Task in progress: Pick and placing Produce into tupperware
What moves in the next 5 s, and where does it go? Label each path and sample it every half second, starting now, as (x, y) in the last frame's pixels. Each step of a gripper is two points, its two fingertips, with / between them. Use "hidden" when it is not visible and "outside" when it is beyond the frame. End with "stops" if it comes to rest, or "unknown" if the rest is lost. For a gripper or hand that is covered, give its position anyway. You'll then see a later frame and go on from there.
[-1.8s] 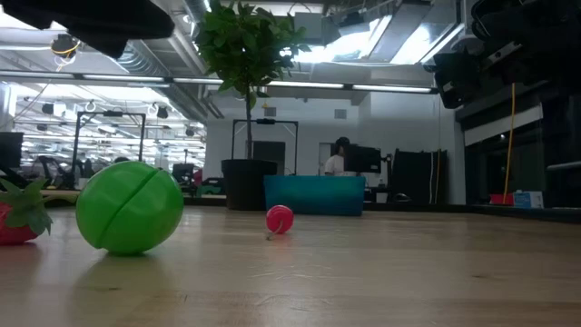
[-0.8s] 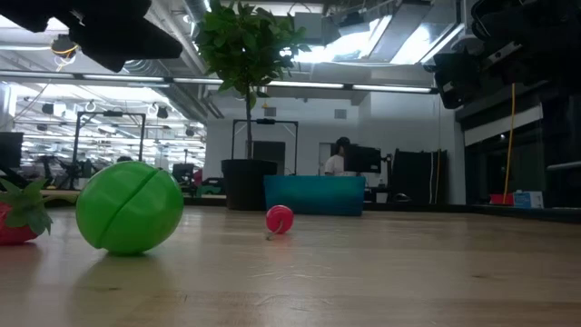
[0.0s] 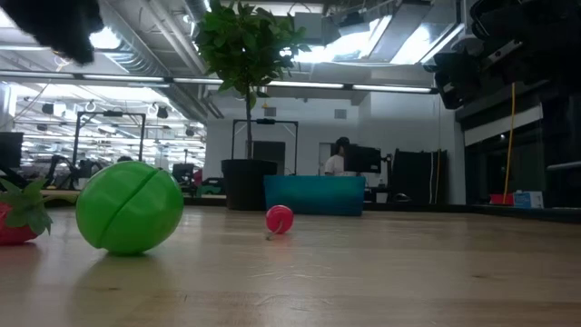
red toy strawberry: (15, 214) (15, 214) (15, 214) (15, 214) (15, 214) (17, 214) (24, 210) (45, 170) (119, 54) (171, 24) (206, 41)
robot's left gripper: (91, 59)/(51, 2) (50, 134)/(8, 105) (23, 188)/outside (24, 224)/outside (38, 228)/outside (20, 234)/outside (22, 233)/(4, 239) (34, 202)/(18, 204) (144, 45)/(138, 34) (179, 45)/(174, 35) (215, 51)/(207, 39)

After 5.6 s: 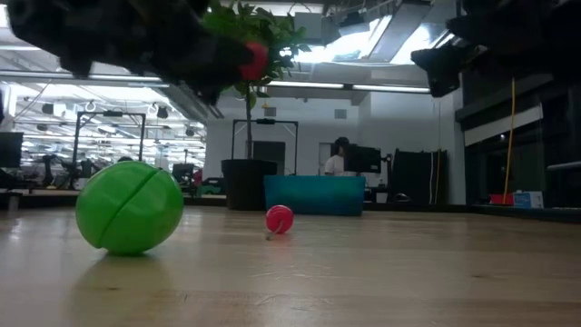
red toy strawberry: (248, 59) (301, 77) (306, 80) (306, 80) (306, 80) (306, 79) (305, 75) (308, 71) (310, 68) (313, 64) (337, 74)
robot's left gripper: (259, 69)/(253, 59) (313, 86)/(310, 80) (318, 89)/(315, 83) (318, 90)/(314, 84) (318, 90)/(314, 84) (318, 89)/(315, 83) (318, 84)/(314, 78) (317, 86)/(313, 79) (318, 85)/(313, 76) (320, 85)/(312, 69) (300, 94)/(288, 78)
robot's right gripper: (448, 27)/(412, 56) (380, 47)/(362, 64) (340, 43)/(330, 56) (312, 46)/(304, 57) (311, 47)/(304, 57) (309, 49)/(306, 54) (302, 53)/(300, 58) (299, 51)/(296, 55) (298, 53)/(298, 53) (305, 41)/(305, 41) (328, 45)/(328, 45)

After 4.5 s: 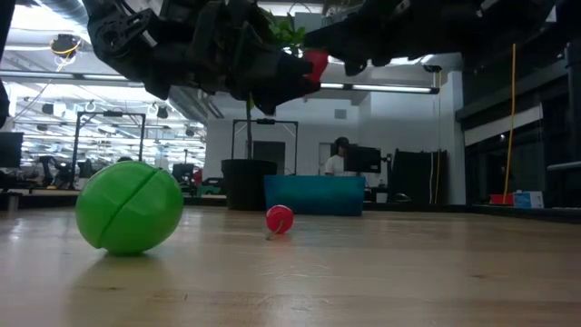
red toy strawberry: (313, 64) (337, 74) (360, 84) (369, 94) (363, 108) (350, 126) (336, 142) (323, 158) (312, 171) (311, 172) hidden
robot's left gripper: (320, 85)/(312, 69) (300, 94)/(288, 78) (273, 80)/(258, 63) (272, 85)/(256, 69) (271, 87)/(255, 70) (268, 99)/(253, 84) (269, 103)/(254, 91) (264, 112)/(249, 102) stops
robot's right gripper: (305, 41)/(305, 41) (328, 45)/(328, 45) (356, 70)/(356, 70) (355, 83)/(355, 83) (350, 100)/(350, 100) (338, 115)/(338, 115) (311, 130)/(311, 130) (307, 151)/(307, 151) (301, 163)/(301, 163) (301, 163)/(302, 164) (299, 158)/(299, 159)

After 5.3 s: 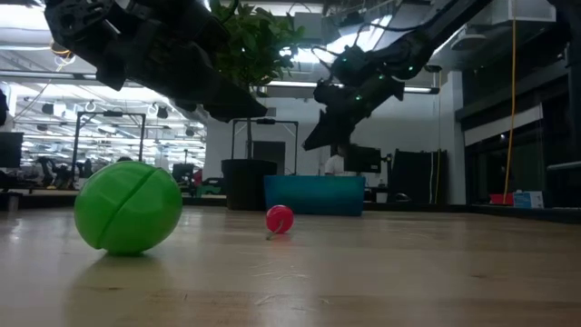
robot's left gripper: (265, 112)/(250, 101) (271, 108)/(261, 97) (274, 94)/(267, 82) (226, 67)/(212, 51) (218, 73)/(200, 58) (222, 85)/(208, 69) (223, 93)/(208, 74) (220, 90)/(202, 62) (230, 77)/(203, 44) (224, 44)/(174, 19) (201, 112)/(129, 119)
robot's right gripper: (303, 146)/(304, 147) (336, 118)/(336, 120) (371, 73)/(370, 74) (395, 50)/(392, 53) (395, 48)/(393, 51) (395, 52)/(393, 55) stops

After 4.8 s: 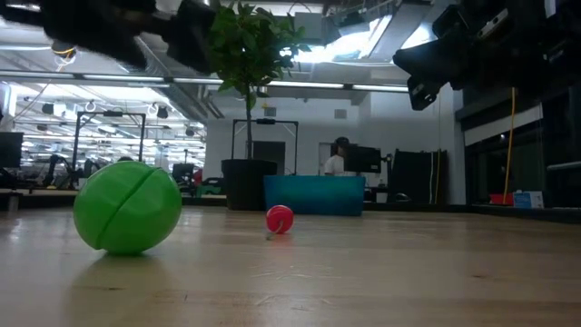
round green toy fruit: (128, 208) (128, 208) (128, 208) (128, 208) (128, 208) (117, 207) (112, 207) (115, 206) (92, 207) (87, 207) (86, 207)
robot's left gripper: (210, 70)/(149, 63) (204, 130)/(129, 142) (200, 153)/(114, 170) (184, 148)/(74, 170) (189, 156)/(75, 177) (183, 175)/(60, 189) (179, 195)/(48, 206) (169, 215)/(30, 220) (150, 242)/(5, 241) (137, 243)/(21, 242) (124, 249)/(16, 244)

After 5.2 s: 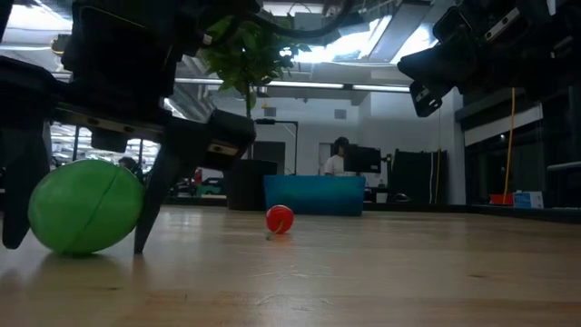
round green toy fruit: (86, 207) (153, 123) (186, 67) (222, 42) (222, 44) (211, 53) (215, 64) (219, 76) (233, 88) (267, 105) (292, 117)
robot's left gripper: (128, 247)/(23, 242) (186, 155)/(116, 147) (216, 80)/(176, 58) (263, 56)/(232, 37) (255, 51)/(232, 32) (237, 65)/(221, 49) (240, 72)/(230, 57) (238, 86)/(240, 76) (239, 95)/(242, 86) (287, 111)/(293, 107) (304, 120)/(311, 116)
robot's right gripper: (401, 62)/(398, 65) (402, 63)/(399, 67) (410, 56)/(407, 59) (415, 51)/(411, 55) (416, 56)/(412, 60) (416, 57)/(412, 61) (413, 60)/(409, 63) (407, 65)/(404, 68) stops

